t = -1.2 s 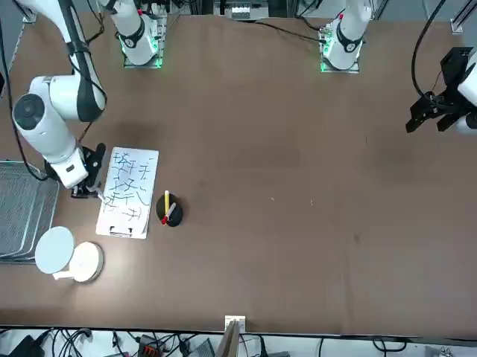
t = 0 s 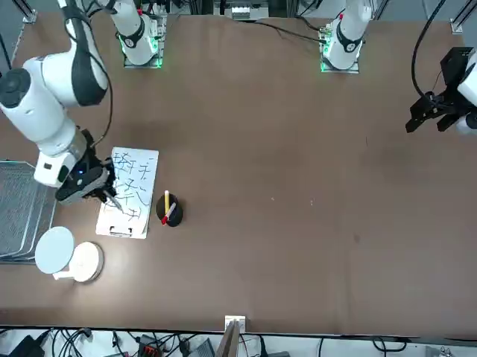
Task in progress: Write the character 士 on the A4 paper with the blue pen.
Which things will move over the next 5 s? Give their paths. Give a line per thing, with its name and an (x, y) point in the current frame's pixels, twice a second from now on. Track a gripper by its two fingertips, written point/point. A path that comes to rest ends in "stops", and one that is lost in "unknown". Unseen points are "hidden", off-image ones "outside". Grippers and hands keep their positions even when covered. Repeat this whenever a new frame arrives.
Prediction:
blue pen: (113, 200) (137, 198) (154, 199) (162, 205) (168, 208) stops
left gripper: (109, 200)/(115, 196) (133, 198)/(139, 194) (150, 198)/(157, 194) (158, 205)/(165, 201) (164, 208)/(170, 205) (164, 209)/(171, 205) (165, 209)/(171, 206) (165, 210)/(172, 206) (161, 216)/(177, 206) (137, 218)/(161, 208) (107, 208)/(133, 205)

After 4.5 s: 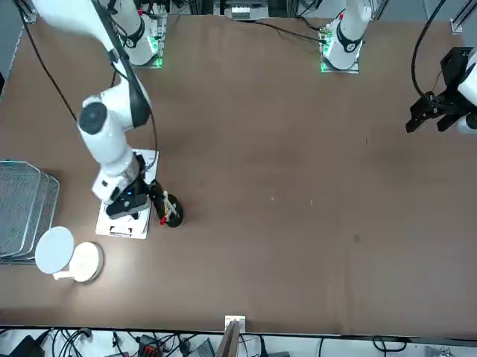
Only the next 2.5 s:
left gripper: (137, 218)/(161, 208) (107, 208)/(133, 205) (80, 180)/(107, 178) (54, 152)/(81, 152) (40, 135)/(69, 132) (36, 129)/(66, 126)

